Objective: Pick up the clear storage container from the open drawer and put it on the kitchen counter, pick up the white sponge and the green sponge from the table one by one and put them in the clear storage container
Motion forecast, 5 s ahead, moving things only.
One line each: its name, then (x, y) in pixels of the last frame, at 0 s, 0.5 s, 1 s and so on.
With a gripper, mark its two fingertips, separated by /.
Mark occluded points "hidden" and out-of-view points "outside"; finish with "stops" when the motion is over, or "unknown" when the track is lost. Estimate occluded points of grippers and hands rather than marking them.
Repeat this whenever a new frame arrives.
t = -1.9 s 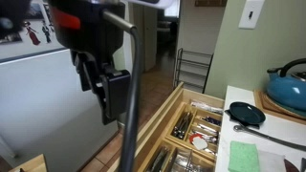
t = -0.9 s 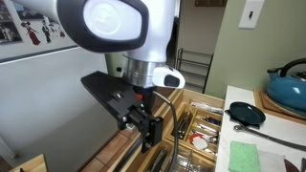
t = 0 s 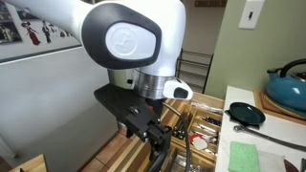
clear storage container: (190, 163) (190, 163) (190, 163) (190, 163) hidden hidden hidden (191, 160) (196, 159) (202, 158) hidden
gripper: (151, 156)/(130, 136) outside/(143, 154) outside/(159, 154) (187, 170)/(166, 153) outside/(167, 159) (180, 170)/(168, 162) (170, 164)/(168, 162) (164, 152)/(163, 151) (172, 146)/(170, 145) (186, 161)/(185, 160) outside

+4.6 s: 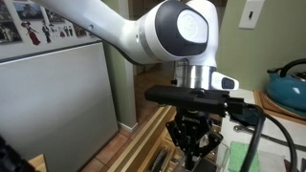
clear storage container: (203, 158) hidden hidden hidden (234, 162) (234, 164) stops
gripper: (190, 167)/(188, 166) outside outside outside outside outside/(198, 167) (251, 148)/(211, 138) (265, 150)/(227, 137) (270, 167)/(234, 151) (263, 165)/(235, 151) (259, 159)/(247, 153)

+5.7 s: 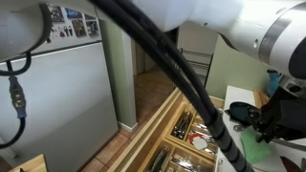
green sponge: (255, 144) (256, 135) (260, 151) (246, 164) (241, 169) hidden hidden hidden hidden hidden hidden
gripper: (263, 142)/(259, 141) (264, 130)/(259, 128) (270, 146)/(264, 144) (258, 170)/(251, 168) outside outside outside/(231, 170) (259, 165)/(213, 132) (247, 143)/(212, 113) (268, 141)/(230, 119) (282, 145)/(242, 130)

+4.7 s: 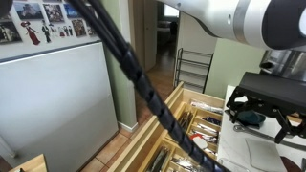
white sponge: (265, 157) (265, 157) (265, 157) (259, 154) (253, 142) (261, 130) (252, 150) hidden hidden hidden hidden
gripper: (275, 141)/(235, 123) (289, 153)/(249, 139) (286, 162)/(251, 151) (272, 161)/(256, 157) (260, 146)/(258, 146) (270, 127)/(268, 126) (264, 144)/(262, 144) (266, 170)/(263, 170) outside outside outside

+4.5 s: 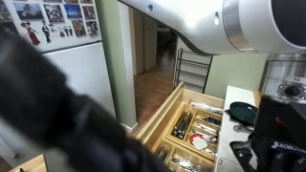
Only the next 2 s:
gripper: outside outside outside outside outside/(224, 165)

